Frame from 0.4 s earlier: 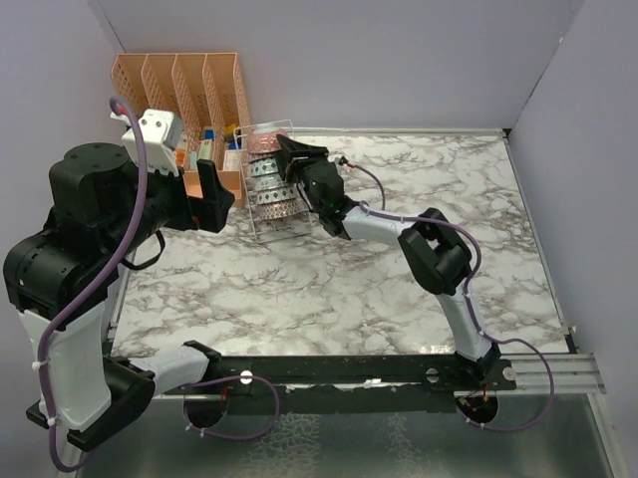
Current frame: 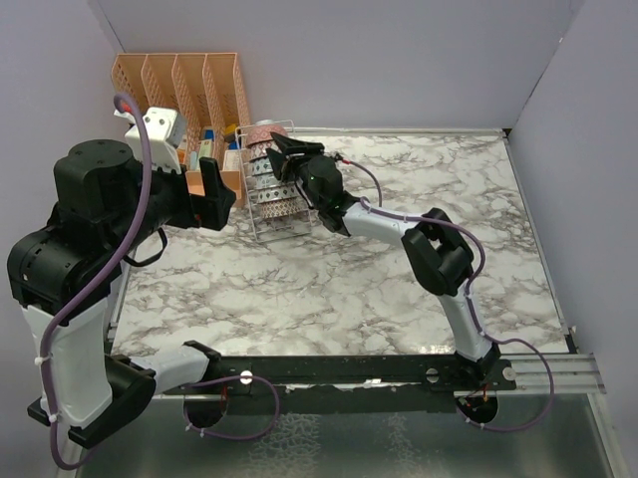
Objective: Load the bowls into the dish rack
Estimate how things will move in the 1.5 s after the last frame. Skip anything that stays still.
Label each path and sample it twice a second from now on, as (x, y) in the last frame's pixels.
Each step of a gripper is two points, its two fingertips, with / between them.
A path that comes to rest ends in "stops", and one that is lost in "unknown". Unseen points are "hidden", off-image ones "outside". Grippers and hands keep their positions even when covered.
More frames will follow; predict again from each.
robot's left gripper: (185, 184)/(233, 194) (185, 184)/(233, 194) (198, 187)/(245, 191) (197, 193)/(241, 175)
robot's right gripper: (273, 135)/(268, 150) (281, 144)/(277, 159) (295, 143)/(297, 159) (354, 168)/(385, 184)

